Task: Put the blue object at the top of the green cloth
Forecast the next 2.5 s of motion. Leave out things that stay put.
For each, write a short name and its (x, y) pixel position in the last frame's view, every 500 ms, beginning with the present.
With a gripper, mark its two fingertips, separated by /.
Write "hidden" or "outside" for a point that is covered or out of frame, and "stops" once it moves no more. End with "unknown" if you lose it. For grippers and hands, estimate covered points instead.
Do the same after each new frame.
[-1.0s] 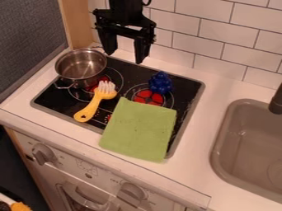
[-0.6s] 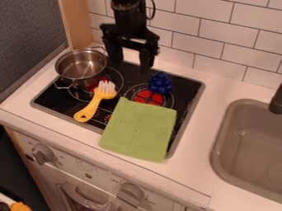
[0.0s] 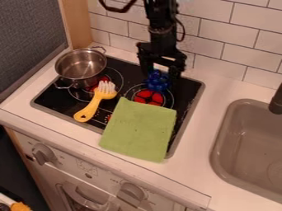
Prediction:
blue toy berry cluster: (159, 81) (158, 78) (164, 60) (164, 65) (148, 105) (148, 122)
black robot gripper: (147, 78)/(172, 86) (151, 74)/(172, 81) (157, 56)/(176, 61) (159, 60)/(177, 64) (146, 99)/(164, 105) (141, 105)/(164, 115)

